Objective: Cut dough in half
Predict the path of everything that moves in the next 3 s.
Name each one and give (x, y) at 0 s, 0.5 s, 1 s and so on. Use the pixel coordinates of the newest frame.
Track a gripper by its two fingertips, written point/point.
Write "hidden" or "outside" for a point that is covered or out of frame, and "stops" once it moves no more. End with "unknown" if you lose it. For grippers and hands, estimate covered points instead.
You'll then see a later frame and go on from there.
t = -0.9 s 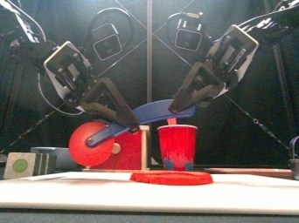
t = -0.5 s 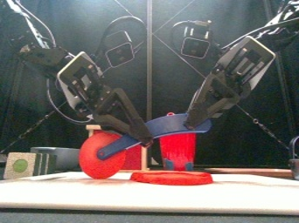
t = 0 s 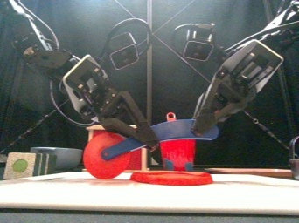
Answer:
pizza cutter with blue handle and red wheel: (140, 146) (161, 150) (185, 150) (209, 153) (231, 152) (249, 150) (257, 149)
left gripper: (155, 148)/(149, 149) (172, 153)/(166, 155) (197, 154)/(189, 155) (222, 158)/(213, 159) (244, 158)/(235, 159) (262, 155)/(252, 157) (270, 153)/(260, 155)
right gripper: (196, 134)/(196, 135) (219, 148)/(216, 147) (243, 148)/(237, 148) (271, 157)/(260, 154) (293, 156)/(279, 154) outside outside

